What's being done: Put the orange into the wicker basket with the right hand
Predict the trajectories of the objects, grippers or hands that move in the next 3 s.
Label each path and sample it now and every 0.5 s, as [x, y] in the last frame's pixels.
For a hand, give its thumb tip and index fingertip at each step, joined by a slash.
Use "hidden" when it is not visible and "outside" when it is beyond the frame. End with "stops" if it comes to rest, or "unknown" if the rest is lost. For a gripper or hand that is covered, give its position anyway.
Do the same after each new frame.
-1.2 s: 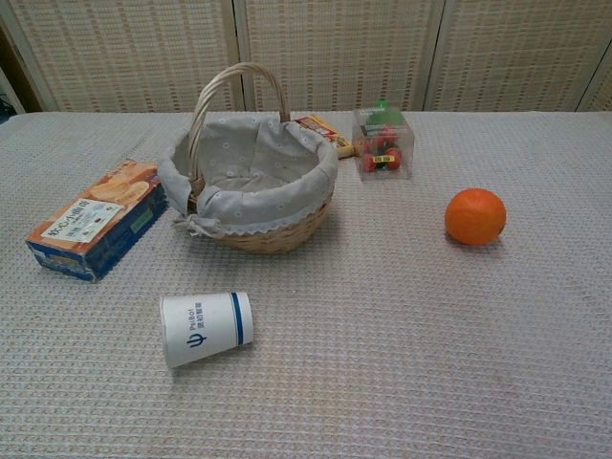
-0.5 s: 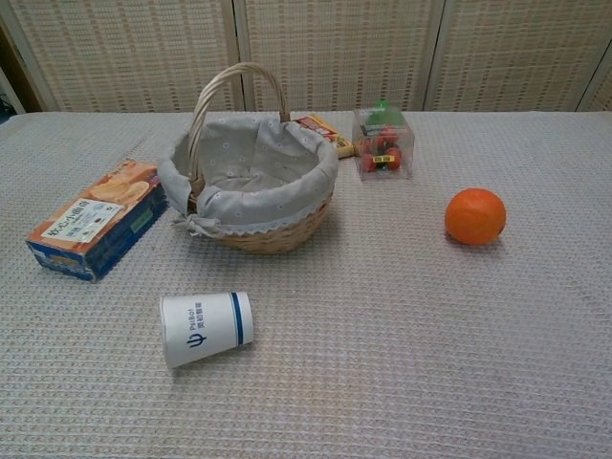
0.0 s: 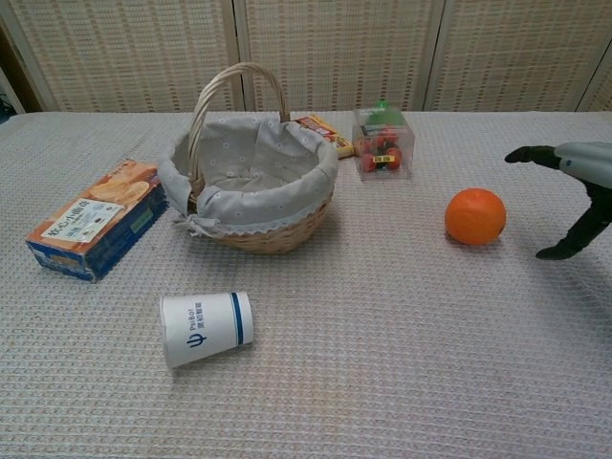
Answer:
orange: [475, 216] [475, 216] [459, 191] [391, 131] [308, 116] [278, 170] [264, 186]
right robot hand: [538, 255]/[507, 160] [466, 256]/[445, 171] [442, 208]/[433, 168] [371, 144]/[367, 106] [283, 132]/[283, 89] [263, 167]/[264, 91] [354, 173]/[339, 55]

